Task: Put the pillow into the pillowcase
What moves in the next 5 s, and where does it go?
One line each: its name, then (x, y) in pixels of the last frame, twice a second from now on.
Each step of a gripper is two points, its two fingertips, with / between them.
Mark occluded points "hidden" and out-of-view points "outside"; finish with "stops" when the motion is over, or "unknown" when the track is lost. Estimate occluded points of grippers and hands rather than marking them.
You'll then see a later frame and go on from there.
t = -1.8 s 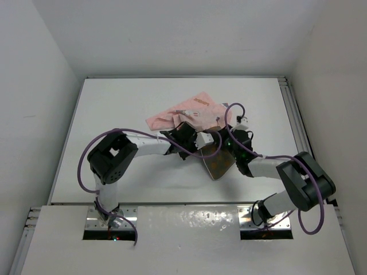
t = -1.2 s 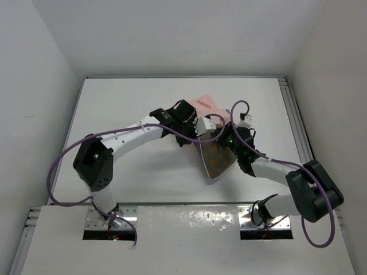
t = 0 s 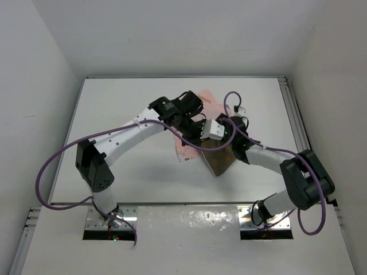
grey-brown pillow with orange dots: (217, 149) (217, 148) (216, 147) (213, 145) (212, 145) (211, 147) (212, 148) (214, 140) (218, 133) (216, 141) (214, 147)
pink rabbit-print pillowcase: (196, 122) (192, 121) (189, 120) (190, 117) (187, 116) (185, 118) (185, 118) (192, 120) (200, 122) (201, 119) (198, 115)
robot's left gripper: (201, 147)/(201, 149) (193, 142)/(194, 148) (200, 124)/(203, 130) (200, 123)/(201, 124) (201, 122)/(201, 123) (199, 125)/(199, 126) (195, 123)/(196, 124) (205, 119)/(206, 120) (206, 116)/(207, 117) (202, 125)/(204, 130) (178, 127)/(180, 129)
robot's right gripper: (207, 126)/(215, 130) (219, 132)/(233, 135) (212, 135)/(229, 135) (215, 135)/(215, 135) (213, 135)/(214, 135) (213, 138)/(214, 139) (213, 140)/(214, 141) (214, 122)/(215, 122) (218, 114)/(219, 114) (217, 125)/(218, 126) (215, 127)/(217, 128)

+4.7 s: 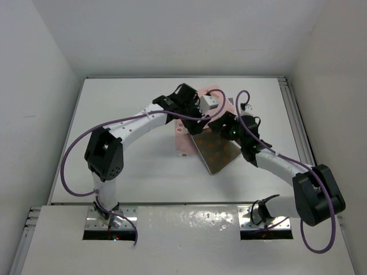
grey-brown pillow with orange dots: (214, 147) (214, 147) (214, 147) (214, 146) (210, 139) (208, 136) (209, 138) (208, 142) (207, 143) stops
pink rabbit-print pillowcase: (201, 117) (197, 113) (196, 112) (194, 113) (185, 114) (182, 115) (183, 116) (186, 118) stops
robot's left gripper: (195, 121)/(201, 131) (173, 144)/(176, 148) (174, 146)/(183, 157) (183, 149)/(183, 150) (186, 151)/(186, 152) (195, 149)/(196, 150) (202, 145)/(202, 147) (200, 141)/(203, 151) (190, 114)/(198, 123) (198, 120)/(202, 126) (197, 119)/(203, 126)
robot's right gripper: (209, 124)/(219, 127) (223, 127)/(232, 131) (214, 145)/(231, 144) (211, 147)/(221, 147) (212, 136)/(213, 137) (213, 132)/(214, 133) (214, 132)/(215, 132) (212, 138)/(213, 139) (210, 142)/(211, 142) stops

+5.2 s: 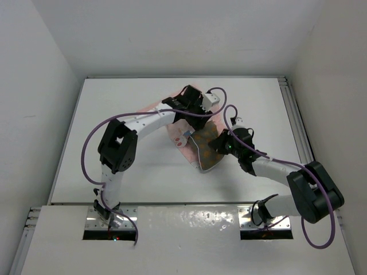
grey-brown pillow with orange dots: (206, 144) (206, 146) (207, 147) (208, 148) (209, 151) (210, 151) (210, 151) (203, 147) (192, 138) (193, 134) (203, 152)
pink rabbit-print pillowcase: (187, 120) (186, 120) (185, 118) (183, 117) (183, 116) (184, 116) (184, 115) (189, 114) (198, 114) (198, 118) (192, 117)
robot's left gripper: (198, 120)/(204, 127) (201, 124)/(201, 125) (205, 119)/(205, 120) (207, 115)/(208, 116) (193, 130)/(198, 139) (189, 148)/(190, 159) (190, 157)/(193, 172) (182, 156)/(183, 157) (175, 135)/(175, 136) (174, 111)/(174, 112) (173, 120)/(174, 122)
robot's right gripper: (210, 143)/(211, 143) (210, 143)/(211, 144) (209, 123)/(210, 123) (210, 118)/(211, 118) (209, 137)/(226, 137) (223, 130)/(231, 133) (222, 138)/(227, 139) (228, 141)/(228, 141) (225, 131)/(225, 131) (216, 128)/(216, 127) (195, 138)/(211, 135)

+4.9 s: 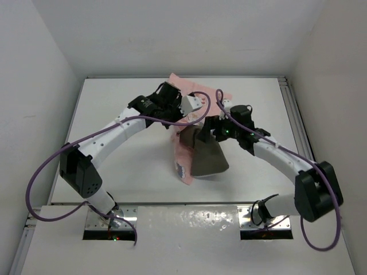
grey-brown pillow with orange dots: (204, 152) (201, 152) (203, 138) (201, 134) (200, 137) (203, 153) stops
pink rabbit-print pillowcase: (192, 117) (192, 116) (191, 120) (185, 125) (186, 126) (186, 130) (186, 131) (191, 133) (192, 133) stops
robot's left gripper: (173, 119)/(173, 120) (183, 125)/(183, 126) (198, 118)/(198, 119) (206, 117)/(206, 118) (203, 116)/(203, 117) (183, 135)/(183, 137) (190, 133)/(190, 134) (224, 130)/(226, 145) (206, 145)/(206, 146) (179, 158)/(182, 172) (179, 161)/(183, 173)
robot's right gripper: (197, 136)/(212, 133) (202, 137)/(202, 137) (198, 112)/(199, 112) (193, 115)/(194, 115) (190, 115)/(199, 115) (202, 131)/(216, 128) (209, 146)/(218, 144) (220, 144)/(230, 147) (238, 142)/(242, 145) (236, 131)/(249, 136) (223, 143)/(234, 146)

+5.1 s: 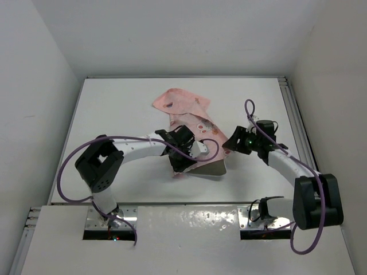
pink rabbit-print pillowcase: (193, 131) (193, 131) (193, 131) (193, 130) (192, 128) (193, 126) (197, 114) (194, 118) (196, 128) stops
robot's left gripper: (180, 164)/(182, 171) (181, 166)/(182, 167) (182, 145)/(182, 146) (181, 141)/(183, 146) (178, 157)/(183, 176) (180, 167)/(181, 169) (182, 119)/(183, 121) (175, 131)/(176, 132) (173, 155)/(174, 169) (190, 144)/(192, 165) (193, 150)/(193, 151)
robot's right gripper: (223, 145)/(231, 147) (224, 149)/(224, 149) (225, 138)/(225, 138) (224, 136)/(225, 136) (223, 133)/(223, 133) (222, 133)/(223, 133) (224, 115)/(224, 115) (224, 122)/(224, 123) (225, 138)/(236, 148) (235, 135)/(251, 143) (222, 150)/(235, 155)

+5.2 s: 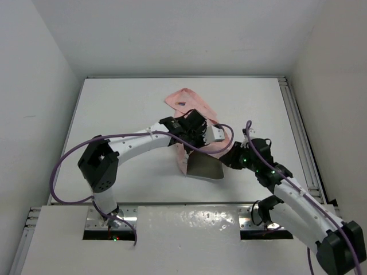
grey-brown pillow with orange dots: (204, 154) (204, 154) (200, 152) (195, 132) (196, 114) (205, 110) (209, 112) (210, 137) (213, 142) (214, 139) (215, 140)
pink rabbit-print pillowcase: (196, 128) (196, 127) (195, 123) (193, 118) (194, 108) (200, 106) (196, 112) (174, 131) (167, 141) (167, 144) (167, 147)
robot's left gripper: (197, 148)/(197, 150) (195, 148)/(196, 149) (196, 147)/(196, 148) (201, 130)/(201, 131) (201, 105)/(201, 107) (202, 103)/(203, 105) (206, 107)/(207, 108) (198, 106)/(198, 107) (197, 109)/(197, 110) (196, 118)/(197, 120) (197, 123)/(198, 124)
robot's right gripper: (220, 158)/(221, 159) (206, 163)/(222, 162) (205, 156)/(206, 156) (200, 133)/(201, 133) (206, 96)/(207, 96) (215, 99)/(216, 100) (216, 99)/(221, 101) (213, 90)/(230, 93) (220, 123)/(237, 123) (215, 141)/(232, 146) (217, 135)/(225, 141)

